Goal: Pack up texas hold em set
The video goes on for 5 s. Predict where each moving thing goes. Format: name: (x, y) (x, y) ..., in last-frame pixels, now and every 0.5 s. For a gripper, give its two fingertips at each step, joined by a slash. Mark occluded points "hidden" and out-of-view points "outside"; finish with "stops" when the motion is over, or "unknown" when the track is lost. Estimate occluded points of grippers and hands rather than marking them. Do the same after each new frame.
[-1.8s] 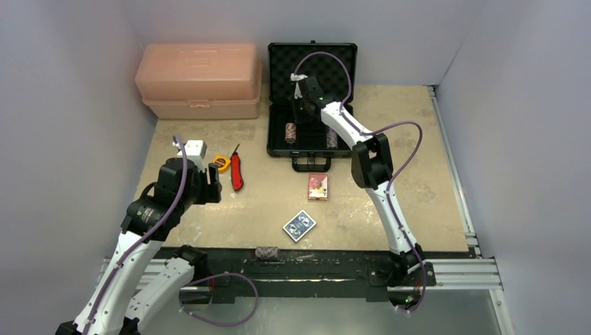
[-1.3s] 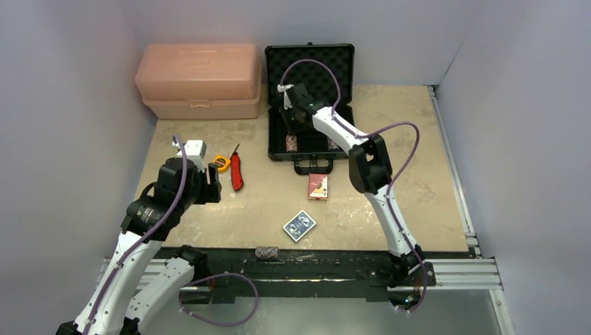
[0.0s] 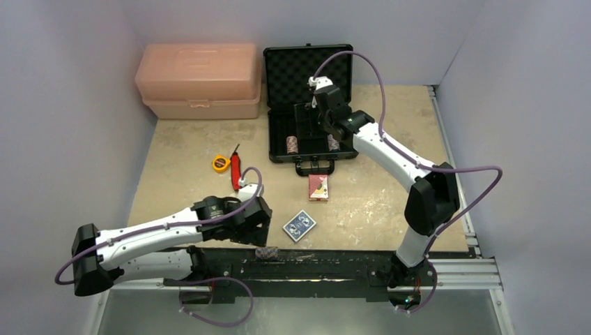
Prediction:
gray-brown poker chip stack: (267, 253) hidden hidden hidden hidden hidden hidden (289, 138) (292, 130) (293, 121) (291, 121)
robot's left gripper: (238, 235)/(263, 240) (252, 244)/(279, 247) (255, 252)/(280, 254) (258, 253)/(277, 254) (251, 241)/(270, 243) (249, 207)/(269, 209) (261, 169)/(280, 166) (280, 141)/(297, 132) (288, 137)/(297, 122) (291, 127)/(296, 111) (290, 130)/(292, 114)
robot's right gripper: (298, 129)/(322, 124) (302, 126)/(328, 121) (303, 126)/(329, 121) (303, 127)/(329, 122) (304, 127)/(330, 123) (310, 125)/(337, 121) (322, 117)/(349, 117) (330, 115)/(356, 122) (352, 121)/(377, 136) (355, 125)/(380, 140) (357, 128)/(382, 143)

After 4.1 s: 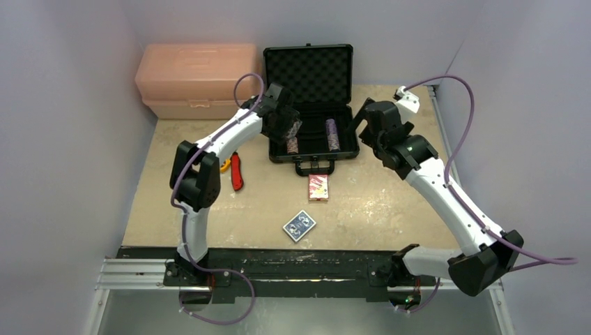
robot's left gripper: (289, 136)/(297, 121) (290, 127)/(294, 110) (290, 130)/(292, 114) (290, 129)/(292, 113) (291, 131)/(293, 108) (288, 132)/(291, 109) (269, 119)/(280, 100) (238, 125)/(262, 116) (212, 142)/(240, 143) (211, 153)/(235, 156) (213, 152)/(235, 155)
robot's right gripper: (354, 122)/(379, 137) (354, 127)/(379, 142) (357, 129)/(382, 143) (356, 131)/(381, 146) (356, 132)/(380, 146) (355, 131)/(380, 145) (343, 132)/(369, 140) (315, 128)/(339, 131) (295, 116)/(310, 116) (288, 112)/(296, 112) (286, 111)/(293, 111)

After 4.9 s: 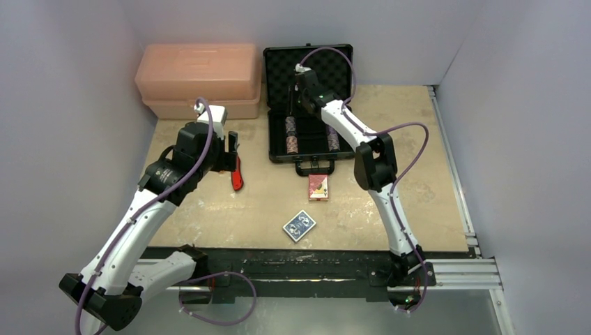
robot's left gripper: (213, 152)/(236, 155) (214, 152)/(235, 155) (214, 152)/(235, 155) (215, 152)/(236, 156) (215, 152)/(236, 156) (205, 151)/(234, 155) (199, 150)/(229, 154) (197, 150)/(227, 153) (195, 151)/(225, 154) (190, 151)/(221, 152) (190, 151)/(221, 152)
robot's right gripper: (286, 112)/(293, 112) (288, 109)/(293, 109) (287, 113)/(292, 113) (288, 119)/(291, 119) (284, 124)/(297, 122) (288, 108)/(312, 105) (301, 141)/(327, 139) (312, 167)/(337, 167) (313, 162)/(338, 164) (307, 179)/(332, 181) (296, 191)/(321, 190)

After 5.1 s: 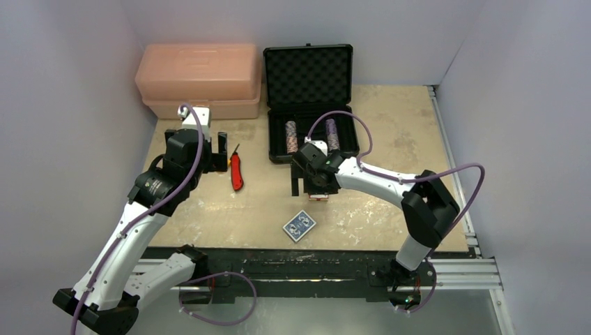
red card deck: (318, 187) (318, 187) (318, 187) (319, 187) (320, 187) (316, 172) (306, 147) (302, 133) (305, 128) (306, 124) (308, 120)
robot's right gripper: (297, 193)/(322, 192) (301, 193)/(327, 192) (305, 189)/(330, 189) (308, 188)/(329, 188) (310, 188)/(327, 188) (304, 169)/(322, 170) (296, 132)/(312, 139) (296, 116)/(309, 129) (305, 114)/(313, 130) stops

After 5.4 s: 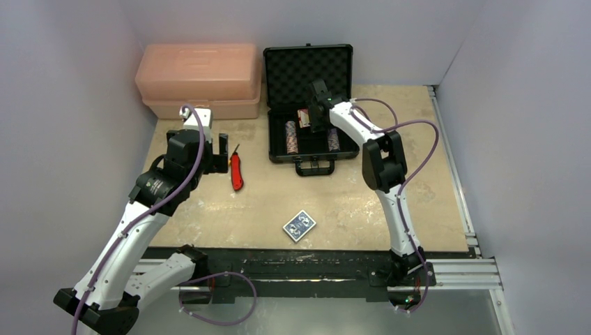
robot's right gripper: (309, 109)/(312, 125) (310, 107)/(312, 122) (306, 108)/(309, 124) (306, 113)/(309, 128) (306, 115)/(308, 130) (303, 109)/(308, 131) (303, 127)/(315, 148) (308, 109)/(331, 118) (294, 95)/(313, 93) (302, 99)/(312, 97) (304, 106)/(310, 105)

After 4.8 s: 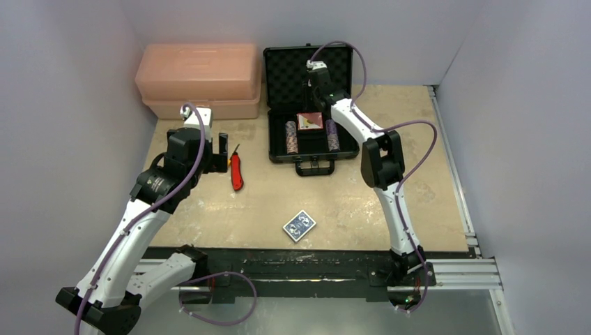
robot's right gripper: (304, 104)/(312, 103) (304, 109)/(310, 109) (304, 111)/(310, 111) (305, 113)/(309, 112) (303, 116)/(309, 116) (301, 119)/(309, 118) (297, 127)/(311, 126) (295, 121)/(314, 118) (297, 144)/(321, 140) (308, 153)/(332, 157) (307, 168)/(330, 177)

